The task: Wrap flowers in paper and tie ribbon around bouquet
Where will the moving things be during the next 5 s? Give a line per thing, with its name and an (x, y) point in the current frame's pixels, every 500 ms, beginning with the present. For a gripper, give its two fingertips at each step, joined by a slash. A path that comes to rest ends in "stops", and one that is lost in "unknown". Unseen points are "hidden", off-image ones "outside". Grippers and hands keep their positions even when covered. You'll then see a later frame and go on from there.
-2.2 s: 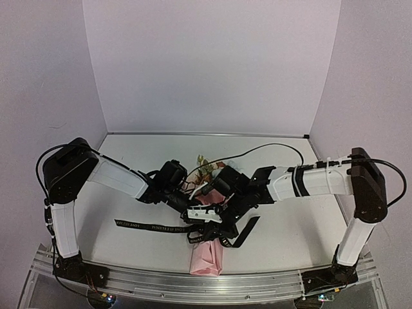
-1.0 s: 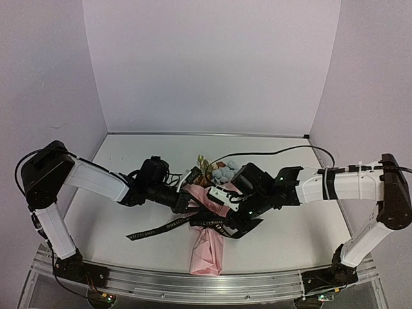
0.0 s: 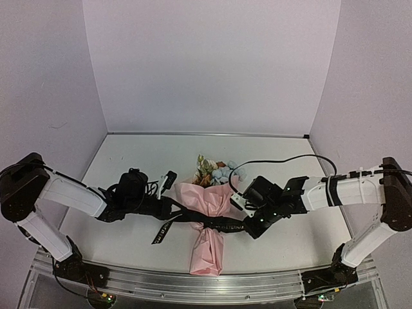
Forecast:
black printed ribbon: (202, 222) (202, 223) (202, 223) (200, 224) (202, 224) (205, 224) (210, 224) stops
left gripper: (187, 209)/(185, 212) (178, 211)/(177, 212) (165, 209)/(165, 212) (153, 209)/(153, 212) (154, 207)/(153, 209) (158, 205)/(157, 208) (159, 201)/(158, 204) (164, 201)/(163, 204) (172, 209)/(169, 213) (180, 217)/(176, 222) (187, 225)/(182, 231)
right gripper: (243, 224)/(244, 227) (246, 225)/(247, 229) (249, 228)/(251, 231) (255, 234)/(257, 236) (257, 235)/(259, 238) (259, 236)/(263, 238) (259, 227)/(266, 228) (247, 225)/(255, 224) (240, 225)/(247, 225) (233, 225)/(238, 225) (228, 225)/(231, 226)

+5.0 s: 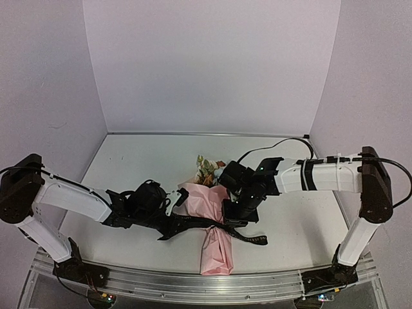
black printed ribbon: (210, 226) (213, 226) (216, 227) (219, 227) (222, 227) (222, 228) (217, 230) stops
left gripper: (187, 225)/(182, 230) (185, 226)/(181, 231) (183, 227)/(179, 232) (180, 230)/(178, 233) (180, 230)/(178, 232) (181, 229)/(177, 233) (188, 226)/(177, 235) (191, 227)/(183, 233) (194, 228)/(188, 232) (194, 226)/(191, 229) (191, 221)/(190, 224)
right gripper: (227, 225)/(230, 226) (241, 226)/(245, 227) (256, 226)/(259, 227) (267, 223)/(270, 223) (276, 220)/(279, 221) (281, 220)/(286, 220) (278, 221)/(285, 221) (270, 228)/(276, 230) (262, 235)/(266, 238) (255, 242)/(259, 246) (249, 244)/(252, 248)

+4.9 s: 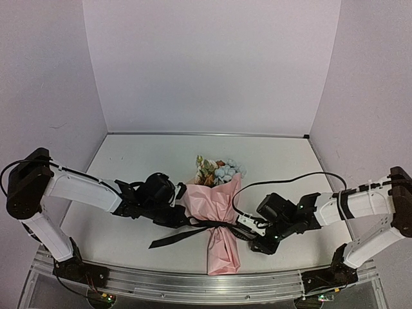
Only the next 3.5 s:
pink-wrapped flower bouquet: (216, 210) (216, 210) (214, 210) (211, 210) (209, 210) (206, 210) stops
black printed ribbon: (215, 230) (214, 229) (210, 228) (206, 227) (202, 228) (200, 229) stops
left gripper: (191, 221)/(190, 224) (190, 220)/(189, 223) (183, 215)/(182, 218) (175, 213)/(174, 215) (168, 212)/(167, 215) (161, 214)/(160, 217) (160, 209)/(156, 214) (164, 188)/(161, 192)
right gripper: (250, 245)/(253, 250) (247, 240)/(248, 244) (249, 234)/(251, 238) (249, 234)/(251, 238) (248, 235)/(250, 238) (248, 236)/(250, 240) (250, 242)/(253, 247) (254, 237)/(264, 245)

